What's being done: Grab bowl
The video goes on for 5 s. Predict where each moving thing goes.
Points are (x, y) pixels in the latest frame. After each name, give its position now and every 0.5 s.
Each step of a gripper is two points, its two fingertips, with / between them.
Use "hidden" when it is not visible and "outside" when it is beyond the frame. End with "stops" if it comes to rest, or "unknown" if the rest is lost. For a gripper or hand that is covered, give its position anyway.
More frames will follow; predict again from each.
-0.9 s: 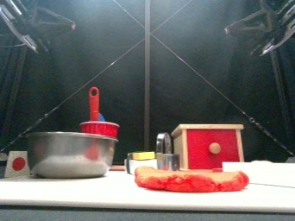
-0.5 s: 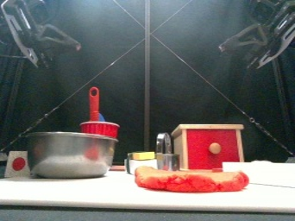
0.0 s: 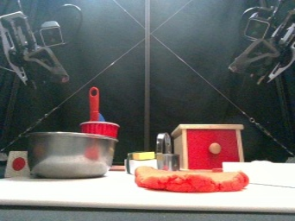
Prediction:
steel mixing bowl: (72, 154) (72, 154) (72, 154) (68, 154) (57, 154) (60, 154) (86, 125) (101, 111) (110, 106) (115, 111) (119, 119)
robot's left gripper: (64, 73)/(63, 70) (66, 104)/(61, 86) (71, 127)/(65, 114) (73, 137)/(67, 127) (73, 135)/(70, 130) (77, 130)/(75, 127) (87, 118)/(88, 114) (93, 113)/(95, 109) (97, 111)/(99, 107) (105, 113)/(108, 109) (105, 118)/(107, 114)
robot's right gripper: (235, 62)/(235, 63) (244, 75)/(244, 75) (246, 77)/(246, 78) (246, 78)/(246, 78) (254, 85)/(253, 85) (280, 96)/(280, 97) (273, 104)/(277, 120) (267, 127)/(278, 142) (269, 136)/(284, 146) (270, 147)/(289, 155) (270, 157)/(288, 162)

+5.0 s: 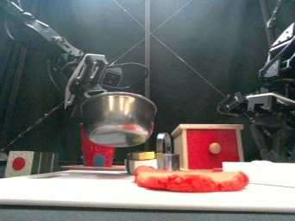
steel mixing bowl: (119, 119) (119, 121) (118, 121) (123, 124) (141, 126) (156, 118) (160, 114) (160, 116) stops
spoon with yellow-green handle: hidden hidden (270, 142) (233, 113) (182, 89) (157, 89) (154, 106) (155, 112) (156, 113) (156, 109) (153, 114)
yellow block: (143, 155) (143, 155) (143, 155) (145, 156) (153, 156) (157, 156) stops
white block: (143, 167) (143, 167) (143, 167) (145, 167) (153, 167) (157, 167) stops
green and yellow sponge: (132, 163) (132, 163) (132, 163) (133, 163) (139, 163) (141, 163) stops
metal cookie cutter with handle: (167, 154) (167, 154) (167, 154) (167, 154) (173, 154) (177, 154) (177, 155) (178, 155) stops
robot's left gripper: (105, 118)/(107, 114) (104, 120)/(106, 116) (104, 120)/(106, 116) (104, 123)/(106, 119) (118, 125)/(120, 122) (130, 119)/(133, 115) stops
robot's right gripper: (270, 157)/(288, 162) (272, 160)/(287, 164) (256, 145)/(266, 149) (212, 94)/(218, 105) (170, 63)/(173, 77) (148, 66)/(151, 79) (145, 79)/(149, 91) (145, 91)/(150, 102) (146, 91)/(151, 102) (144, 83)/(149, 96) (141, 93)/(147, 104)

